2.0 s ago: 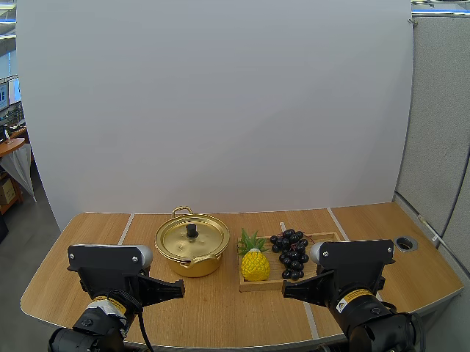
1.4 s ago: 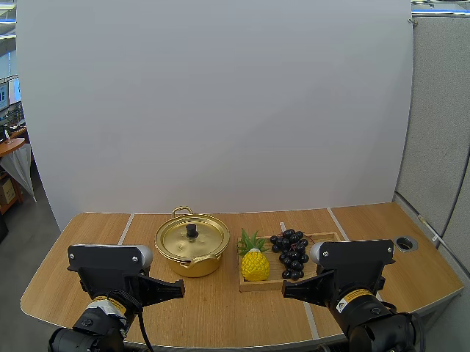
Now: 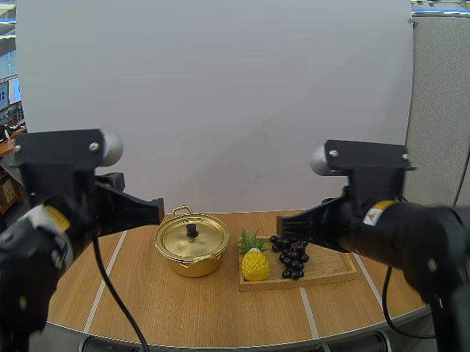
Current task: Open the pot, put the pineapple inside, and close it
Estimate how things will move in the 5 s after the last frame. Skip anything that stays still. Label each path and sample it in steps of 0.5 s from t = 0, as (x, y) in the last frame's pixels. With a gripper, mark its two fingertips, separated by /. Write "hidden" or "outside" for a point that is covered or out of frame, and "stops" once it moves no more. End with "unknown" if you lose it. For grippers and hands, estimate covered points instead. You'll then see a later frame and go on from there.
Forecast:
gold pot lid with black knob: (192, 237) (192, 237) (192, 237) (192, 237) (192, 237) (192, 237) (192, 237) (192, 237) (191, 233) (186, 197) (166, 91)
robot's left gripper: (127, 180)/(127, 180) (125, 183)/(158, 183) (140, 183)/(176, 196) (176, 191)/(202, 203) (181, 207)/(204, 217) (183, 219)/(205, 229) (187, 221)/(209, 232) (186, 223)/(208, 234) (194, 224)/(202, 227) (193, 186)/(202, 190) (164, 67)/(176, 71)
robot's right gripper: (313, 223)/(313, 223) (290, 233)/(318, 228) (284, 233)/(323, 225) (284, 232)/(323, 224) (284, 232)/(323, 224) (284, 232)/(323, 224) (284, 232)/(322, 224) (284, 232)/(322, 224) (284, 232)/(322, 224) (284, 232)/(322, 224) (276, 229)/(315, 224)

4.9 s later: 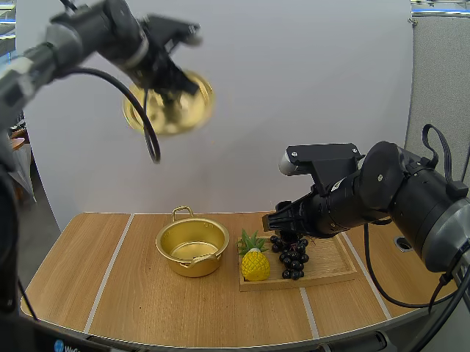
gold pot lid with black knob: (168, 103) (155, 44) (147, 9) stops
yellow toy pineapple: (254, 259) (254, 259) (254, 259) (254, 259) (254, 259) (254, 259) (254, 259) (254, 259) (252, 241) (241, 217) (222, 226)
robot's left gripper: (174, 96)/(185, 101) outside/(161, 2) outside stops
robot's right gripper: (277, 229)/(316, 224) (259, 221)/(298, 223) (248, 201)/(285, 207) (235, 226)/(272, 227) (237, 244)/(271, 244) (236, 251)/(269, 250) (237, 263)/(270, 262) (237, 268)/(269, 267) (238, 258)/(267, 257) (216, 208)/(246, 205) (182, 211)/(211, 206)

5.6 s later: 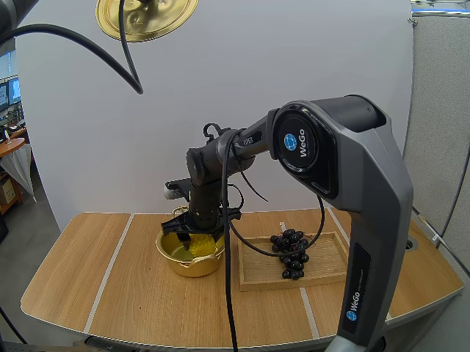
gold pot lid with black knob: (147, 8) (147, 8) (147, 8) (147, 8) (147, 8) (147, 8) (147, 8) (147, 8) (147, 14) (156, 81) (166, 129)
yellow toy pineapple: (200, 238) (198, 247) stops
robot's left gripper: outside outside outside outside outside outside outside outside outside (159, 61)/(171, 67) (180, 137)/(189, 143)
robot's right gripper: (187, 247)/(214, 241) (188, 258)/(214, 251) (185, 258)/(214, 251) (182, 225)/(213, 218) (195, 175)/(234, 168) (225, 186)/(268, 175) (262, 179)/(262, 179) (272, 173)/(272, 173) stops

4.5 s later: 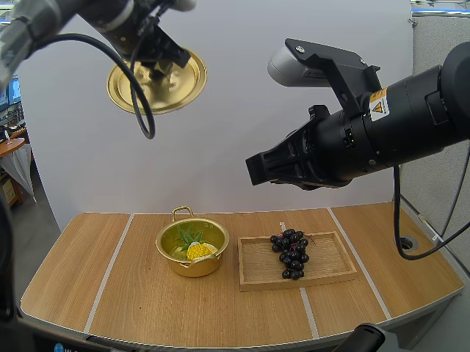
gold pot lid with black knob: (156, 81) (166, 129) (176, 177) (185, 217) (188, 220) (185, 220) (186, 225) (190, 232) (191, 233) stops
robot's left gripper: (159, 61)/(171, 67) (180, 137)/(189, 143) (186, 191)/(193, 197) (193, 206)/(200, 211) (191, 204)/(197, 208) (190, 208)/(196, 213) (192, 211)/(198, 216) (193, 220)/(199, 225) (195, 221)/(201, 226) stops

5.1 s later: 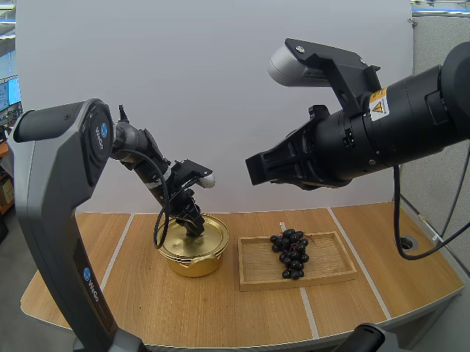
robot's left gripper: (196, 224)/(202, 229) (196, 225)/(202, 230) (196, 222)/(208, 231) (194, 197)/(210, 209) (175, 100)/(195, 119) (146, 15)/(178, 43) (145, 2)/(145, 2) (127, 54)/(127, 54) (86, 76)/(86, 76) (98, 128)/(98, 128) (119, 182)/(119, 182)
robot's right gripper: (272, 173)/(272, 173) (272, 173)/(272, 173) (272, 173)/(272, 173) (272, 173)/(272, 173) (272, 173)/(272, 173) (272, 173)/(272, 173) (267, 174)/(267, 174) (318, 143)/(318, 143) (358, 124)/(358, 124) (412, 130)/(412, 130) (356, 171)/(356, 171)

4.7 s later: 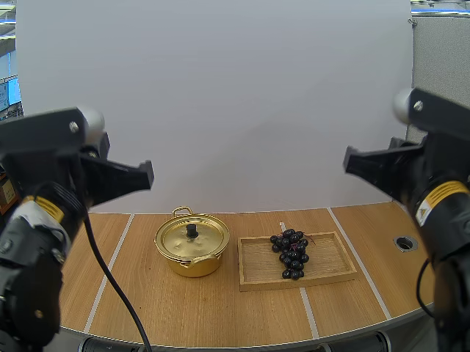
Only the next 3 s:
robot's left gripper: (106, 148)/(106, 148) (123, 196)/(123, 196) (130, 228)/(130, 228) (133, 239)/(133, 239) (136, 257)/(136, 257) stops
robot's right gripper: (392, 150)/(392, 150) (339, 201)/(339, 201) (331, 228)/(331, 228) (334, 246)/(334, 246) (317, 266)/(317, 266) (317, 272)/(317, 272) (317, 272)/(317, 272)

